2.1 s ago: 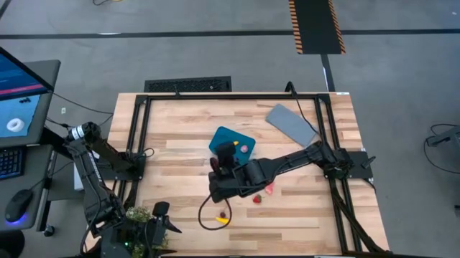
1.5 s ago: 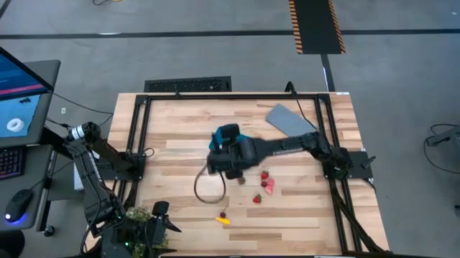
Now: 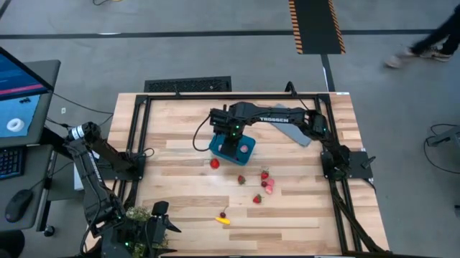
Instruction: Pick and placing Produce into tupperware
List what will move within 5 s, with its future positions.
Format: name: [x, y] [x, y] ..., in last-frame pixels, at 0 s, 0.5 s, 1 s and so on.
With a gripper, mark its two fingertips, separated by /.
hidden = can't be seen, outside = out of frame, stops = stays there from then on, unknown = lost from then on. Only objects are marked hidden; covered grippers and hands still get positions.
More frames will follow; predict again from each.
red toy strawberry: [257, 199] [257, 199] [257, 199] [257, 199] [257, 199] [257, 199] [258, 199] [262, 201] [270, 220] [263, 230] [263, 232]
robot's left gripper: [181, 233]/[177, 250] [181, 233]/[177, 250] [191, 216]/[188, 232] [213, 196]/[211, 211] [238, 185]/[237, 198] [251, 197]/[251, 206] [257, 190]/[257, 199] [259, 199]/[259, 208] [257, 198]/[258, 207] [251, 179]/[251, 189] [250, 179]/[250, 188]
robot's right gripper: [230, 146]/[231, 142] [232, 152]/[235, 142] [237, 170]/[239, 156] [264, 213]/[267, 197] [273, 232]/[277, 215] [279, 239]/[283, 223] stops

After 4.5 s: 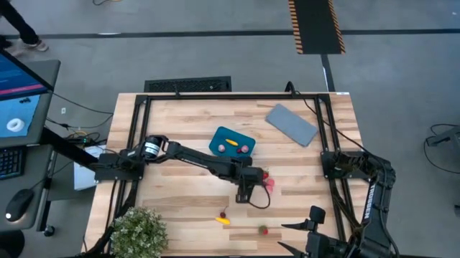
teal tupperware container: [232, 145] [232, 145] [232, 145] [233, 152] [234, 157] [233, 154] [232, 148] [231, 142] stops
pink toy peach: [244, 148] [244, 148] [244, 148] [246, 156] hidden hidden hidden [241, 176] [241, 176] hidden hidden
yellow toy banana: [231, 142] [231, 142] [231, 142] [229, 153] hidden hidden hidden [225, 143] stops
dark red toy cherry: [239, 150] [239, 150] [239, 150] hidden hidden hidden hidden [240, 134] stops
robot's left gripper: [251, 179]/[251, 189] [250, 179]/[250, 188] [252, 181]/[252, 190] [253, 187]/[253, 191] [257, 187]/[257, 187] [248, 174]/[248, 174] [242, 155]/[242, 155] [239, 166]/[239, 168] [238, 169]/[238, 179] [242, 172]/[241, 182] [242, 171]/[242, 181]

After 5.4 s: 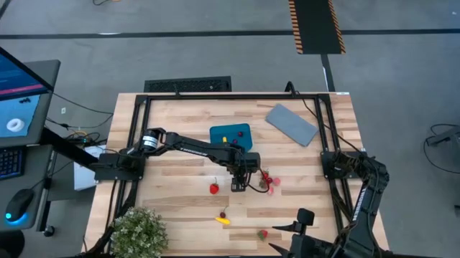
pink toy peach: hidden hidden hidden hidden hidden hidden [222, 202] [211, 204] [210, 202] [213, 199] hidden
robot's left gripper: [243, 170]/[243, 179] [241, 174]/[241, 184] [240, 177]/[241, 181] [243, 175]/[243, 180] [239, 183]/[238, 188] [223, 196]/[221, 201] [223, 199]/[221, 205] [215, 197]/[215, 204] [210, 201]/[211, 209] [218, 196]/[220, 202] [232, 175]/[234, 181]
robot's right gripper: [269, 243]/[273, 227] [270, 244]/[273, 228] [270, 244]/[273, 227] [270, 242]/[274, 226] [271, 241]/[275, 225] [273, 231]/[278, 215] [286, 201]/[292, 186] [305, 165]/[308, 154] [303, 160]/[307, 151] [299, 168]/[302, 159] [297, 173]/[300, 163]

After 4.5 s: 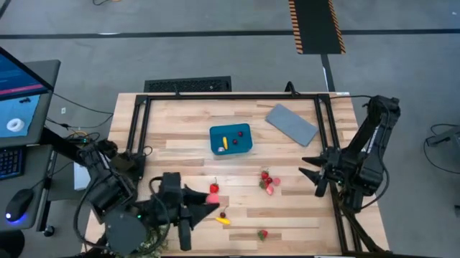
pink toy peach: [213, 199] hidden hidden hidden hidden hidden hidden [241, 143] hidden [241, 144] [241, 144]
robot's left gripper: [218, 196]/[220, 202] [232, 175]/[234, 181] [212, 134]/[215, 139] [222, 113]/[224, 117] [223, 130]/[224, 133] [221, 137]/[224, 141] [222, 142]/[227, 148] [232, 128]/[236, 136] [245, 157]/[246, 169] [228, 192]/[229, 207] [209, 196]/[212, 212]
robot's right gripper: [299, 168]/[302, 159] [297, 173]/[300, 163] [297, 174]/[300, 163] [295, 173]/[298, 163] [295, 173]/[298, 163] [294, 174]/[298, 164] [294, 176]/[297, 165] [294, 177]/[297, 167] [287, 197]/[288, 185] [272, 226]/[272, 214] [274, 245]/[272, 232]

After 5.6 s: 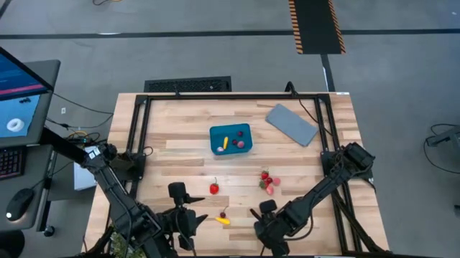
red toy strawberry: hidden hidden hidden hidden hidden hidden hidden hidden hidden [257, 194] [252, 176]
robot's right gripper: [267, 239]/[264, 227] [265, 240]/[262, 229] [266, 243]/[263, 231] [275, 237]/[272, 225] [282, 242]/[280, 230] [283, 241]/[281, 229] [286, 242]/[284, 232] [284, 240]/[283, 234] [281, 237]/[280, 231] [265, 212]/[265, 206] [251, 184]/[251, 178]

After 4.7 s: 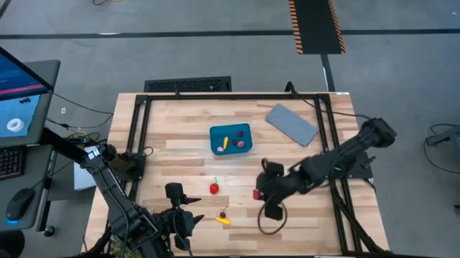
red toy strawberry: [257, 194] [250, 163] [268, 164] [295, 203] [293, 236] [263, 221] [251, 174] hidden hidden [227, 145] [226, 145]
robot's right gripper: [259, 199]/[259, 194] [250, 167]/[249, 162] [262, 154]/[257, 148] [306, 215]/[297, 208] [299, 247]/[290, 241] [267, 236]/[263, 231] [251, 175]/[252, 170] [239, 142]/[241, 138] [231, 142]/[233, 138] [228, 144]/[233, 134] [235, 167]/[237, 153]

